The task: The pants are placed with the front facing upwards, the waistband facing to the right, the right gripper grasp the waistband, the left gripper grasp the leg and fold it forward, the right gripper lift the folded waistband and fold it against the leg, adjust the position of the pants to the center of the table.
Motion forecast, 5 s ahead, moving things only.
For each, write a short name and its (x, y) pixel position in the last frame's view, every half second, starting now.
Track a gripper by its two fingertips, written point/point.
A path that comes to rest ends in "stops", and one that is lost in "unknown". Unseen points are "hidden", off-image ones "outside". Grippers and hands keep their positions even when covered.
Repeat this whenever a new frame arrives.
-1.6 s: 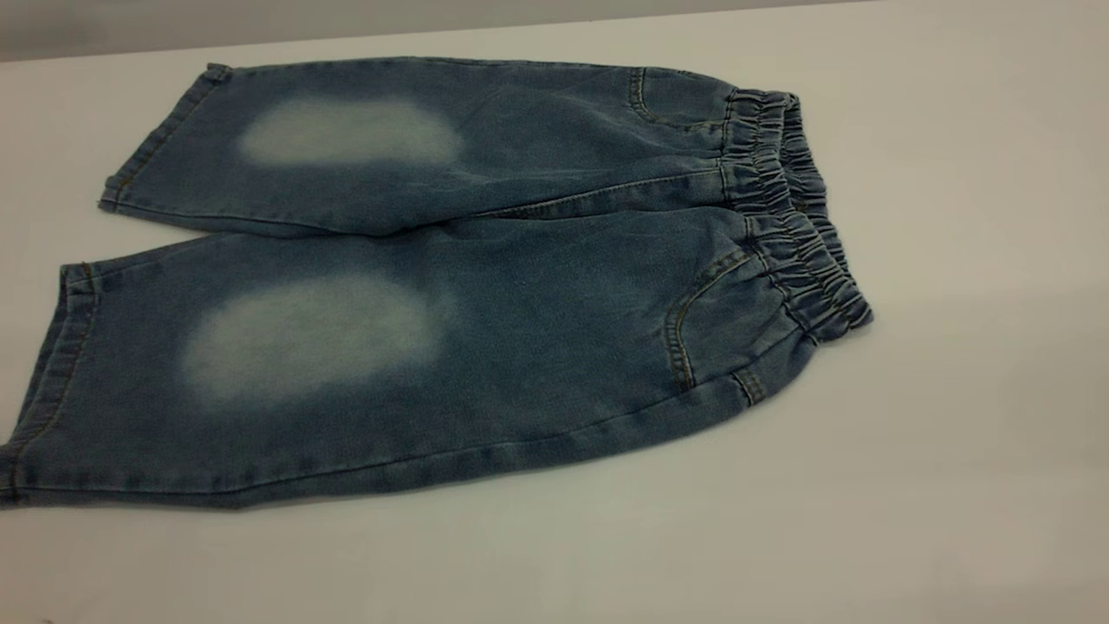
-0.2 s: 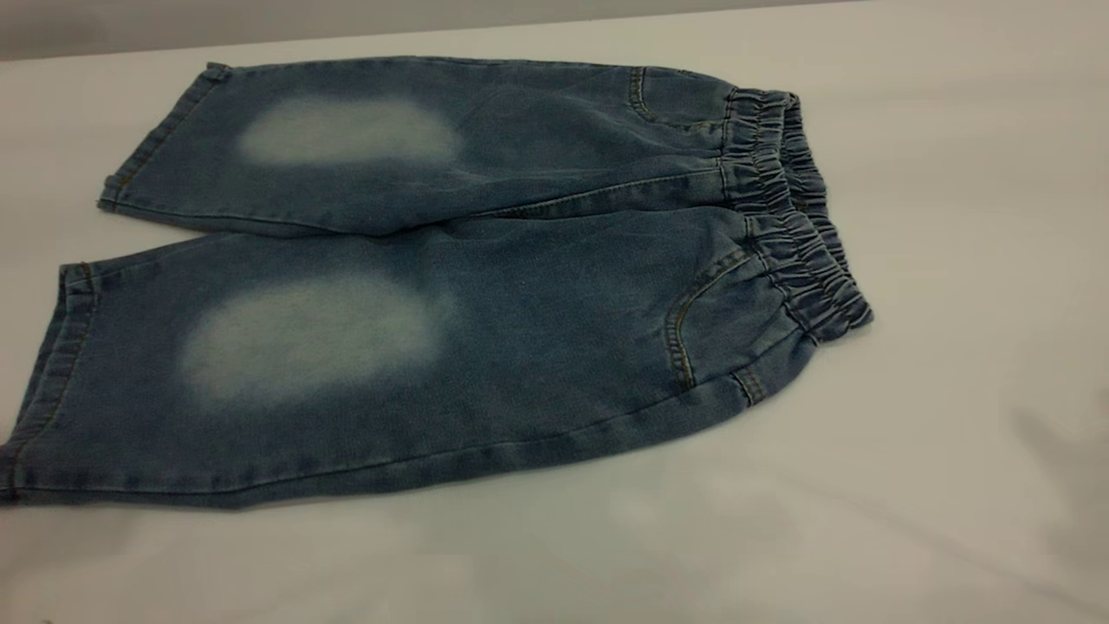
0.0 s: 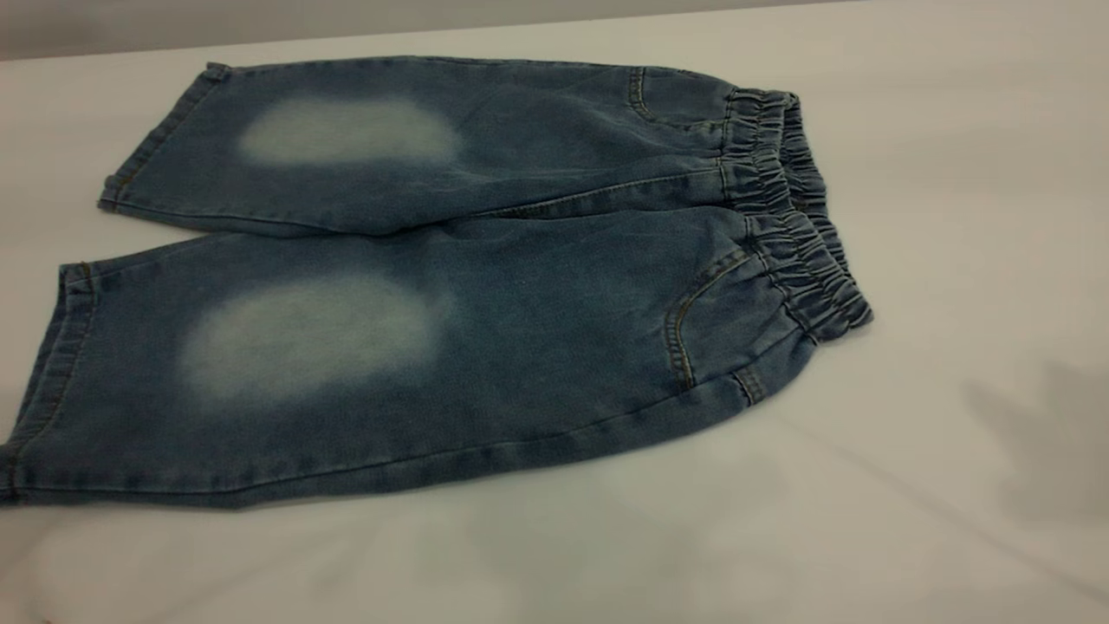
robot's right gripper: outside outside (943, 112)/(986, 135) (899, 167)/(926, 204) (953, 236)/(979, 269) (931, 286)/(956, 320) (914, 335)/(940, 374) (908, 301)/(936, 346) (899, 284)/(927, 328) (888, 278)/(912, 324) (863, 283)/(891, 323)

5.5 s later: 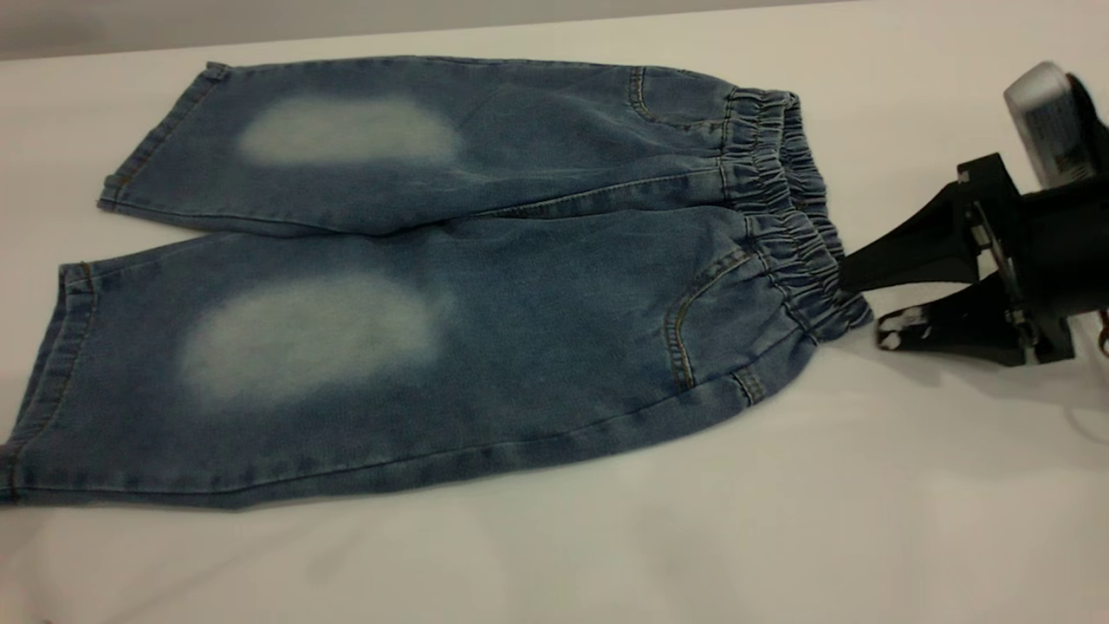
robot's left gripper: outside outside outside outside outside outside outside outside outside/(27, 406) (0, 456)/(66, 479) (42, 497)/(103, 522)
robot's right gripper: (853, 288)/(878, 329) (839, 270)/(859, 313) (785, 263)/(806, 300) (777, 285)/(795, 311) (796, 279)/(798, 282) (821, 187)/(824, 190) (822, 181)/(824, 183) (821, 178)/(824, 180) stops

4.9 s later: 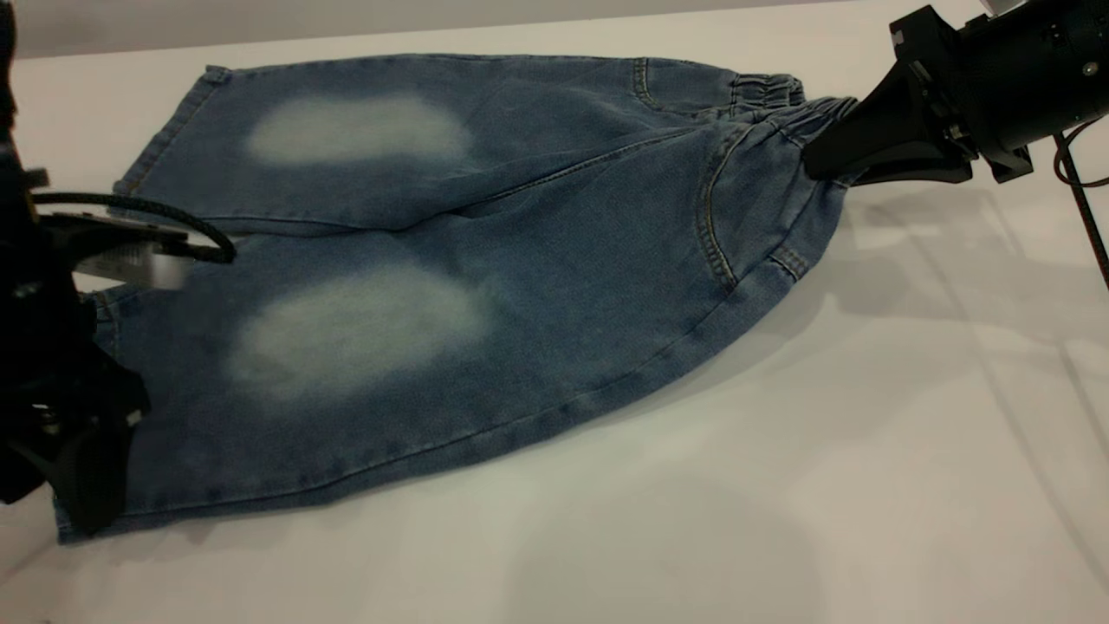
blue denim pants: (444, 270) (444, 271) (444, 273) (448, 264) (469, 229) (491, 204) (510, 188) (529, 173) (537, 172) (553, 164) (549, 155)
robot's left gripper: (29, 494)/(90, 520) (64, 483)/(124, 507) (93, 517)/(135, 529) (130, 457)/(135, 458) (79, 318)/(84, 320) (44, 216)/(50, 217) outside outside outside (13, 0)/(19, 2) outside
robot's right gripper: (820, 171)/(823, 174) (820, 171)/(823, 174) (820, 171)/(823, 174) (820, 171)/(822, 174) (821, 161)/(824, 164) (835, 107)/(838, 109) (865, 74)/(868, 76) (910, 116)/(913, 119) (934, 123)/(938, 126) (957, 126)/(961, 128) (969, 116)/(973, 118)

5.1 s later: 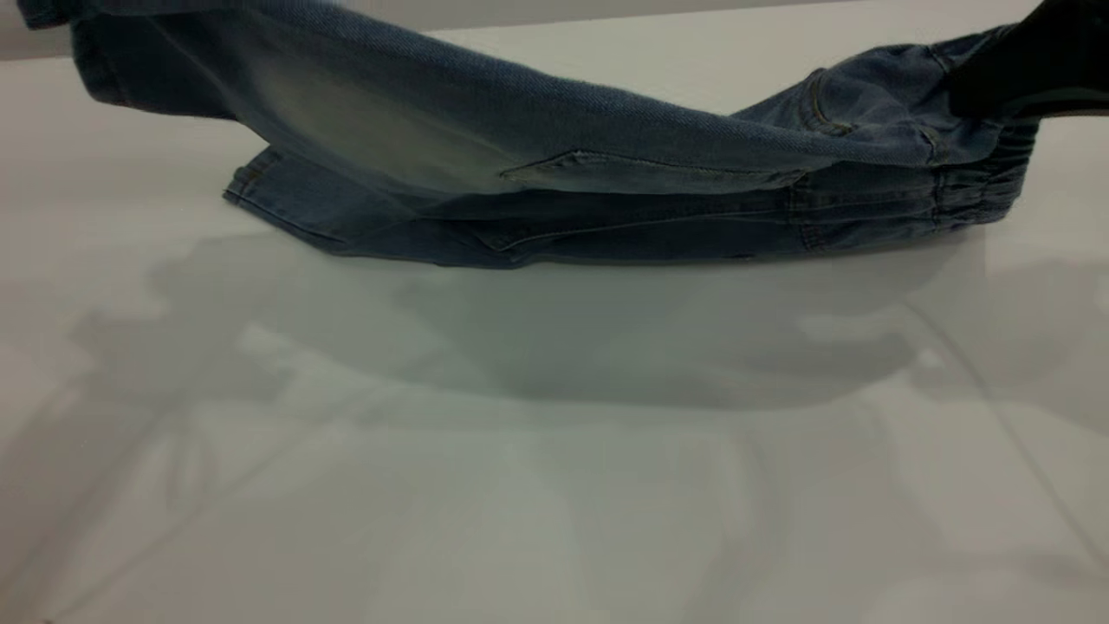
blue denim pants: (548, 153) (562, 169) (566, 152) (570, 142) (569, 139) (568, 137) (571, 135) (573, 132) (574, 131) (570, 133) (563, 154)
robot's left gripper: outside (115, 15)/(121, 16) (151, 12)/(157, 13) (195, 35)/(201, 36) (197, 14)/(203, 15) (197, 15)/(203, 16) (197, 16)/(202, 17) (210, 25)/(215, 26) (247, 10)/(251, 11) (276, 41)/(281, 42) (253, 19)/(306, 30)
robot's right gripper: (966, 108)/(970, 109) (945, 158)/(949, 160) (941, 136)/(945, 138) (931, 126)/(935, 128) (926, 119)/(940, 124) (923, 113)/(988, 135) (948, 33)/(1020, 53) outside/(1015, 18) stops

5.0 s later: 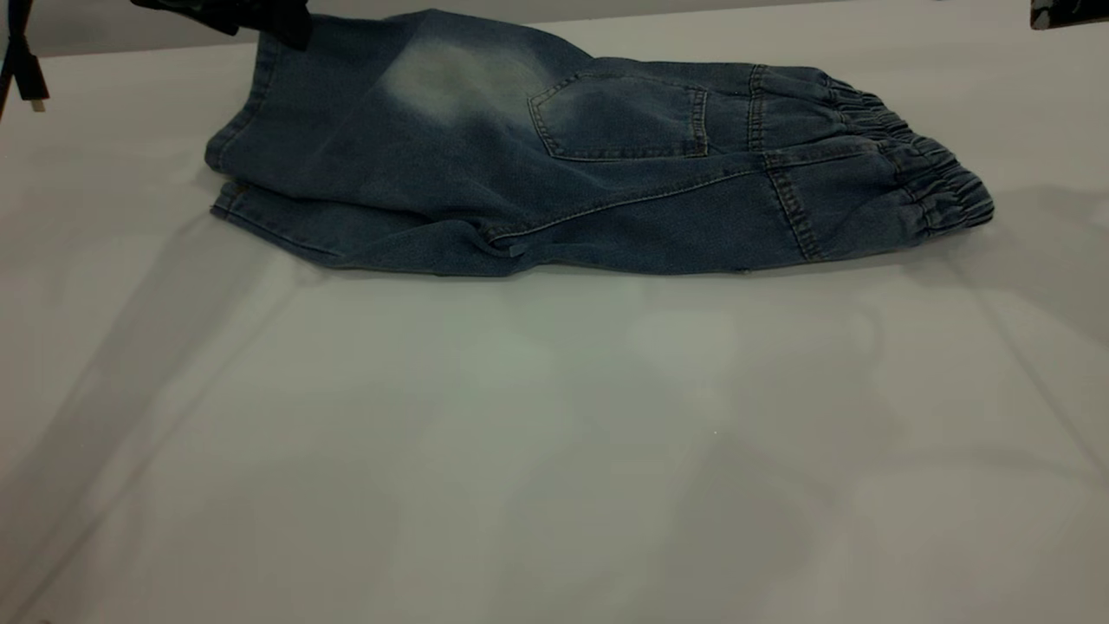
robot's left gripper: (253, 19)/(306, 30) (250, 14)/(311, 16) outside outside outside outside outside stops
robot's right gripper: outside/(1013, 18) outside/(1014, 20) (957, 63)/(1029, 95) (928, 128)/(997, 169) (956, 128)/(1015, 181) (945, 181)/(997, 239) (911, 174)/(955, 233) (903, 189)/(945, 244) (902, 136)/(943, 190) (907, 140)/(939, 181) (925, 160)/(931, 167)

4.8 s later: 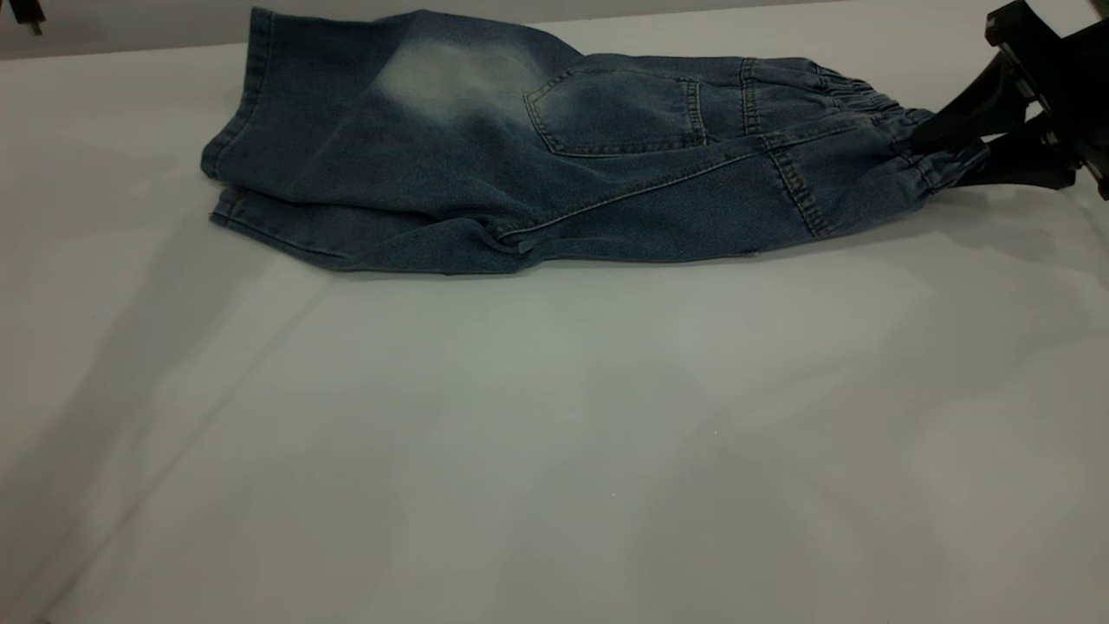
blue denim pants: (558, 147) (558, 147) (560, 147) (569, 143) (561, 140) (540, 138) (521, 139) (512, 144) stops
robot's left gripper: outside outside outside (546, 52)/(599, 62) (569, 126)/(621, 138) (573, 130)/(625, 143) (572, 132)/(624, 145) (571, 135)/(622, 148) (529, 64)/(578, 87) (337, 44)/(385, 75) (387, 115)/(435, 136)
robot's right gripper: (918, 152)/(937, 175) (926, 161)/(930, 166) (927, 155)/(931, 159) (951, 90)/(955, 95) (929, 55)/(933, 59) outside outside outside stops

